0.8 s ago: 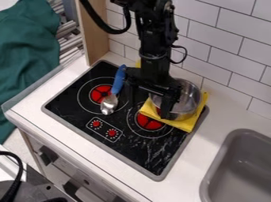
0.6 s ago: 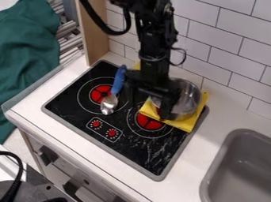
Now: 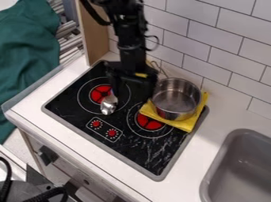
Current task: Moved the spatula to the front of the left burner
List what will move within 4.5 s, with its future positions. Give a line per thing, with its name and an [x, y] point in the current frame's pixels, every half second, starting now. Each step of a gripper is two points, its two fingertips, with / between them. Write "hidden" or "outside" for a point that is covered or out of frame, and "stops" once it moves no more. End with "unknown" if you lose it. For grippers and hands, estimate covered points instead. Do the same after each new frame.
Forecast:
spoon with blue handle: [114, 92] [114, 92] [114, 92] [114, 91] [112, 95] [99, 97] [82, 100] [78, 103] stops
black robot gripper: [115, 95]/[145, 102] [107, 90]/[135, 97] [102, 89]/[129, 95] [110, 88]/[123, 92] [109, 92]/[120, 96] [96, 93]/[108, 98] [78, 96]/[90, 100] [71, 99]/[88, 103] [63, 99]/[88, 107] [76, 86]/[101, 96]

